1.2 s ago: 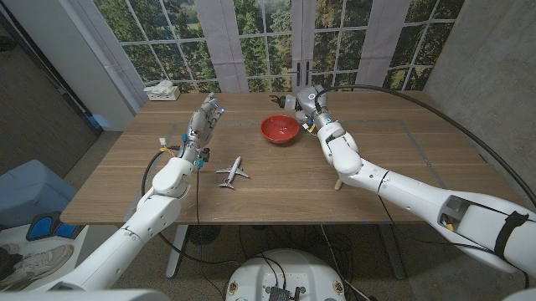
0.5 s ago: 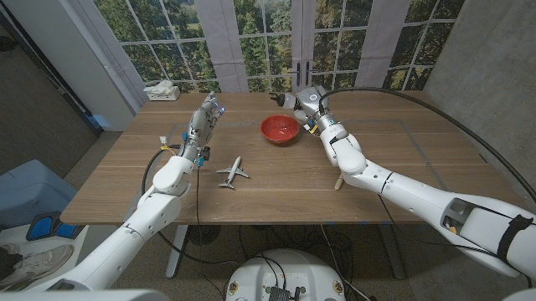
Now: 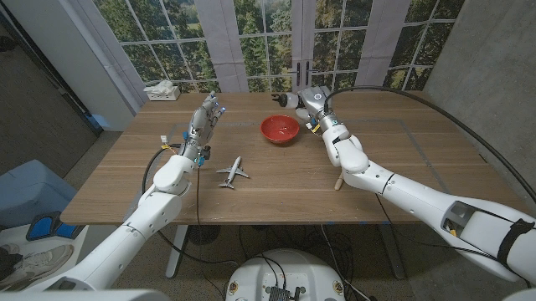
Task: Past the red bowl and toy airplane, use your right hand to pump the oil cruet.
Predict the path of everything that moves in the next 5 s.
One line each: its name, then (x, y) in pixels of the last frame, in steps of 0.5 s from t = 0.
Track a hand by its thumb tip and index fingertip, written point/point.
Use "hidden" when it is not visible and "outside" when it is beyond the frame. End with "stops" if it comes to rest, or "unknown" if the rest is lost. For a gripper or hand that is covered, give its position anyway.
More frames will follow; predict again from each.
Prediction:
white squeeze oil bottle with black cap: (304, 101) (306, 98) (309, 96) (309, 95) (309, 95) (314, 99) (318, 102) (321, 107) (322, 112) (319, 119) (315, 125)
right robot hand: (298, 110)/(298, 96) (300, 107)/(302, 92) (300, 104)/(305, 90) (301, 102)/(309, 88) (303, 98)/(314, 87) (307, 98)/(319, 89) (312, 102)/(324, 93) (316, 106)/(327, 98) (317, 113)/(330, 105) (314, 121)/(327, 112) (310, 126)/(323, 118)

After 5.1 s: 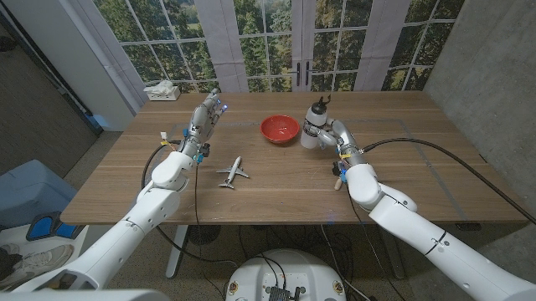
white squeeze oil bottle with black cap: (314, 126) (312, 132) (310, 138) (309, 142) (310, 145) stops
right robot hand: (309, 128)/(322, 120) (307, 134)/(320, 125) (305, 140)/(318, 131) (304, 145)/(318, 136) (304, 148)/(318, 138) (305, 150)/(320, 138) (308, 149)/(322, 136) (316, 141)/(322, 131) (326, 130)/(320, 125) (330, 121)/(331, 116) (335, 112)/(343, 107)

